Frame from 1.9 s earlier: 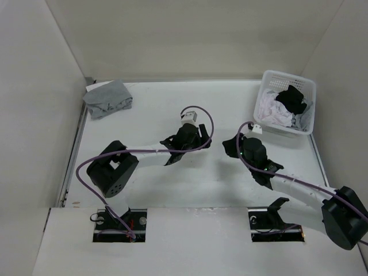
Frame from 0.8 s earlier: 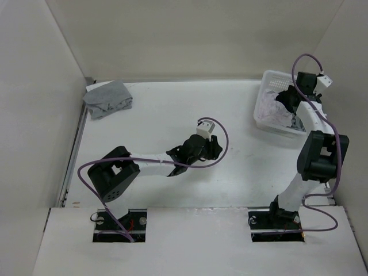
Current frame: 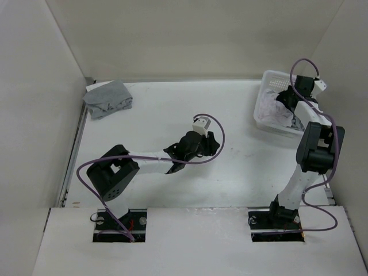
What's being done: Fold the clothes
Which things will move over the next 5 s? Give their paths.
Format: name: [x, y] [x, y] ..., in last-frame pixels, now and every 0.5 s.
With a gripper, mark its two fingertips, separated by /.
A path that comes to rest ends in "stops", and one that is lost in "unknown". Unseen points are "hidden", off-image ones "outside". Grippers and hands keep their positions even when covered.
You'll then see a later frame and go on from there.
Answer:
black tank top: [292, 100] [287, 98] [274, 99] [217, 120] [169, 143] [158, 164] [160, 159] [162, 154] [167, 148] [174, 145] [178, 144]
robot's left gripper: [213, 143]/[219, 145] [210, 142]/[216, 143] [202, 140]/[208, 141] [173, 120]/[180, 118] [142, 119]/[149, 114] [138, 132]/[145, 128] [146, 153]/[153, 148] [154, 143]/[155, 142] [140, 106]/[141, 106] [150, 93]/[152, 93] [162, 110]/[172, 108]
robot's right gripper: [293, 101]/[293, 101] [308, 75]/[308, 75] [291, 71]/[291, 71] [242, 52]/[242, 52] [185, 85]/[185, 85] [163, 162]/[164, 162] [186, 147]/[194, 147] [194, 143]/[194, 143] [199, 147]/[199, 147] [196, 160]/[196, 160] [202, 142]/[202, 142]

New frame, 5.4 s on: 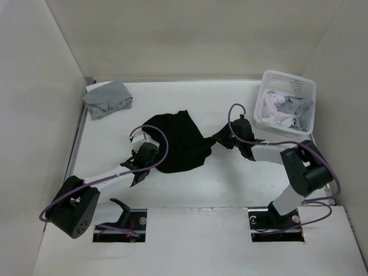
black tank top: [179, 143] [179, 143] [179, 143] [182, 150] [185, 159] [186, 163] [187, 159] [188, 154] stops
robot's left gripper: [149, 159]/[155, 156] [151, 159]/[156, 156] [156, 159]/[158, 158] [146, 133]/[148, 133] [138, 155]/[144, 153] [136, 163]/[144, 160] [146, 166]/[151, 164] [144, 164]/[149, 161] [146, 168]/[152, 166] stops
robot's right gripper: [212, 136]/[216, 139] [221, 144]/[221, 144] [208, 149]/[214, 151] [216, 141]/[216, 141] [223, 182]/[230, 182] [211, 169]/[214, 169] [218, 171]/[219, 171] [221, 139]/[225, 141] [213, 149]/[216, 149] stops

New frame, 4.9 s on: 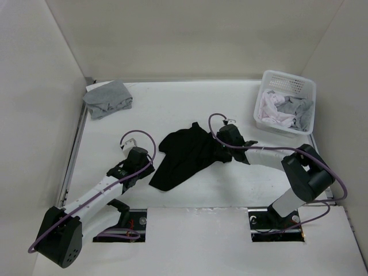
robot's left gripper: [147, 169]/[152, 166] [147, 169]/[152, 166] [147, 170]/[152, 167] [147, 170]/[152, 167] [147, 170]/[152, 167] [147, 170]/[152, 167] [147, 169]/[152, 167] [143, 173]/[149, 170] [143, 183]/[149, 180] [143, 184]/[148, 181] [148, 175]/[149, 175]
robot's right gripper: [212, 150]/[216, 150] [209, 151]/[213, 151] [209, 151]/[212, 151] [208, 152]/[209, 152] [205, 150]/[208, 150] [208, 149]/[211, 149] [208, 151]/[208, 151] [214, 142]/[214, 142] [229, 168]/[229, 168] stops

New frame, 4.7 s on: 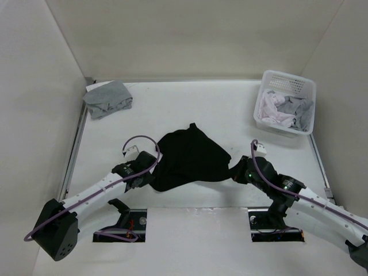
black tank top: [189, 159] [191, 145] [193, 132] [196, 149] [187, 81] [186, 92] [187, 123] [188, 148] [191, 141] [193, 127] [194, 117]
robot's left gripper: [147, 179]/[149, 179] [141, 124]/[142, 123] [98, 82]/[99, 81] [144, 98]/[145, 98] [127, 32]/[129, 31] [126, 66]/[127, 65] [131, 150]/[132, 150] [126, 163]/[127, 162] [150, 110]/[151, 109] [157, 77]/[158, 76] [151, 95]/[156, 90]
robot's right gripper: [227, 171]/[227, 171] [236, 144]/[236, 144] [283, 95]/[283, 95] [234, 88]/[234, 88] [231, 21]/[231, 21] [229, 65]/[229, 65] [219, 176]/[219, 176] [222, 202]/[222, 202] [230, 131]/[230, 131] [238, 97]/[238, 97] [232, 91]/[237, 94]

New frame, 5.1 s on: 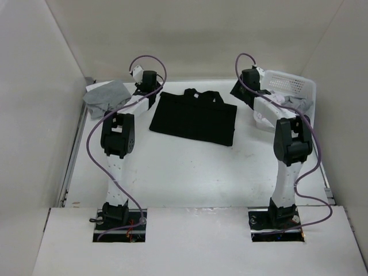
black tank top: [194, 117] [194, 117] [194, 117] [194, 117] [193, 117] [189, 119] [186, 121] [185, 126] [184, 131] [184, 134] [184, 138]
robot's left gripper: [152, 90]/[158, 86] [148, 129]/[153, 125] [151, 131]/[154, 128] [152, 129]/[153, 128] [147, 132]/[148, 131] [142, 140]/[145, 135] [143, 138]/[144, 136] [141, 137]/[141, 136] [105, 118]/[106, 118] [126, 137]/[127, 136] [139, 117]/[140, 116]
robot's right gripper: [233, 91]/[238, 94] [226, 130]/[231, 132] [226, 144]/[232, 147] [228, 145]/[232, 147] [228, 142]/[232, 145] [223, 144]/[228, 147] [222, 143]/[225, 145] [225, 146]/[225, 146] [243, 142]/[243, 142] [232, 146]/[232, 146] [226, 117]/[226, 117]

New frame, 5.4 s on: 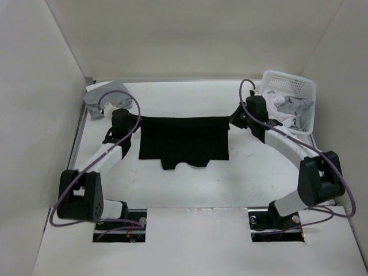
black tank top: [184, 140] [184, 148] [185, 151] [186, 152] [186, 152] [187, 153] [181, 152] [171, 152] [164, 152] stops
robot's left gripper: [138, 117]/[139, 116] [134, 140]/[135, 139] [133, 160]/[136, 157] [155, 147]/[159, 144] [178, 153]/[182, 151] [171, 151]/[175, 149] [150, 135]/[154, 132] [137, 134]/[141, 131] [137, 134]/[140, 131] [161, 146]/[163, 145] [146, 153]/[149, 151]
robot's right gripper: [229, 119]/[229, 119] [231, 145]/[231, 145] [230, 162]/[233, 164] [227, 149]/[234, 153] [222, 150]/[226, 153] [228, 152]/[228, 152] [200, 142]/[200, 142] [159, 142]/[159, 142] [152, 154]/[157, 154] [179, 152]/[179, 152] [178, 144]/[178, 144]

